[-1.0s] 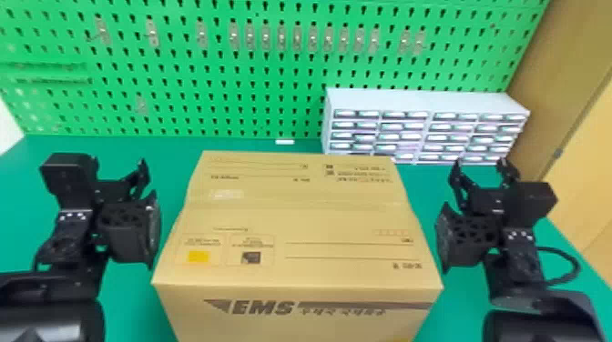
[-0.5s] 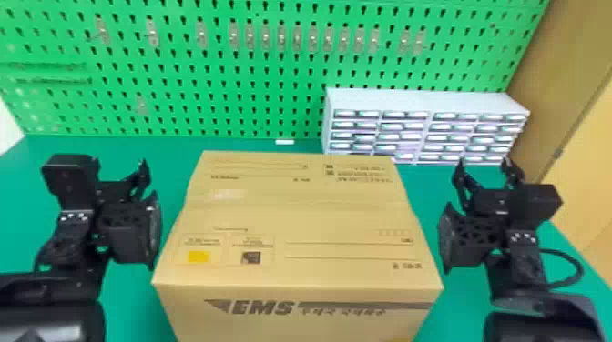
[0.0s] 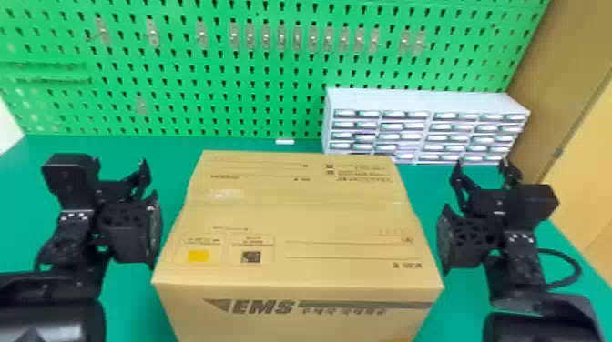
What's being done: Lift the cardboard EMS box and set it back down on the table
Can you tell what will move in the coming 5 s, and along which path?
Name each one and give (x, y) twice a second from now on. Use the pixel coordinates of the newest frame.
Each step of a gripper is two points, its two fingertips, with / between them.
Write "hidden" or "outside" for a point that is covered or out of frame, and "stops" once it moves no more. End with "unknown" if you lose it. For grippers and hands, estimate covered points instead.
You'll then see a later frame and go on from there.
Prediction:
cardboard EMS box: (297, 260) (297, 250) (297, 241) (298, 230) (298, 227) (298, 226) (301, 225) (304, 224) (308, 224) (305, 207) (302, 177)
left gripper: (97, 160)/(144, 160) (97, 160)/(145, 160) (98, 160)/(145, 160) (98, 160)/(145, 160) (99, 160)/(147, 160) (101, 160)/(148, 160) (111, 160)/(158, 161) (127, 159)/(173, 161) (142, 159)/(188, 161) (136, 134)/(183, 137) (127, 99)/(176, 104)
right gripper: (458, 161)/(504, 159) (457, 161)/(504, 159) (457, 161)/(504, 159) (457, 161)/(504, 159) (459, 161)/(505, 159) (461, 161)/(507, 159) (456, 159)/(501, 158) (447, 156)/(491, 154) (437, 154)/(480, 151) (437, 137)/(482, 134) (441, 111)/(487, 108)

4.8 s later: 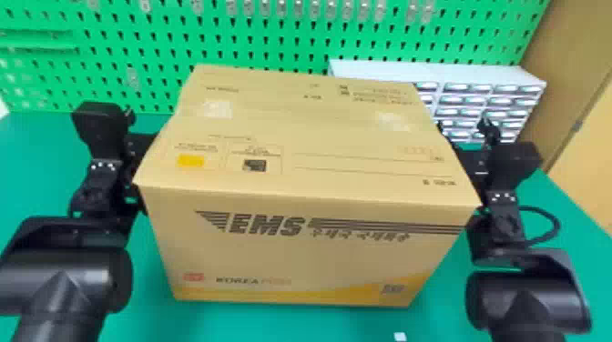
cardboard EMS box: (302, 187) (301, 161) (301, 157) (301, 155) (301, 160) (301, 164) (301, 178) (299, 202) (297, 219) (300, 221) (304, 222)
left gripper: (130, 110)/(178, 114) (123, 83)/(172, 89) (122, 79)/(171, 85) (121, 78)/(170, 83) (122, 84)/(171, 89) (123, 90)/(172, 95) (127, 108)/(175, 111) (131, 132)/(178, 135) (136, 153)/(182, 155) (135, 157)/(181, 159) (120, 155)/(165, 159)
right gripper: (439, 121)/(484, 118) (444, 96)/(491, 93) (445, 92)/(494, 88) (446, 89)/(495, 85) (446, 89)/(494, 85) (445, 90)/(493, 86) (441, 98)/(488, 93) (432, 120)/(478, 116) (425, 146)/(468, 142) (434, 151)/(477, 149) (462, 149)/(508, 148)

